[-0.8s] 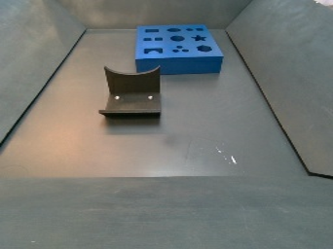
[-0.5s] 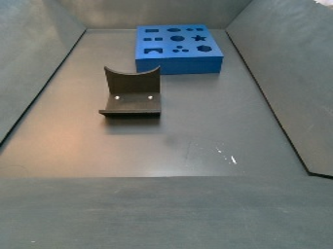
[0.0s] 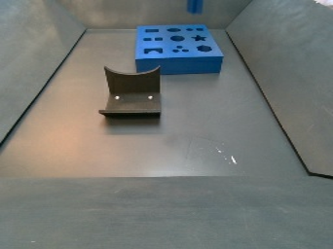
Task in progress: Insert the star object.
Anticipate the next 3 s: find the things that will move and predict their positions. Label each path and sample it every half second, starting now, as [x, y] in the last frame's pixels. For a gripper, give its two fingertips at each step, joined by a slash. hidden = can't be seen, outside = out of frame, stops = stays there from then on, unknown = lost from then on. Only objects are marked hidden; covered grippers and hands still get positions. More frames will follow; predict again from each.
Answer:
blue star-shaped peg: [196, 0] [208, 10] [210, 18] [202, 20] [201, 22] [202, 27] [204, 33]
robot gripper: outside [208, 11]/[223, 10] [206, 15]/[220, 14] [198, 17]/[212, 17] [196, 20]/[210, 20] [197, 26]/[211, 26] [197, 33]/[211, 33]

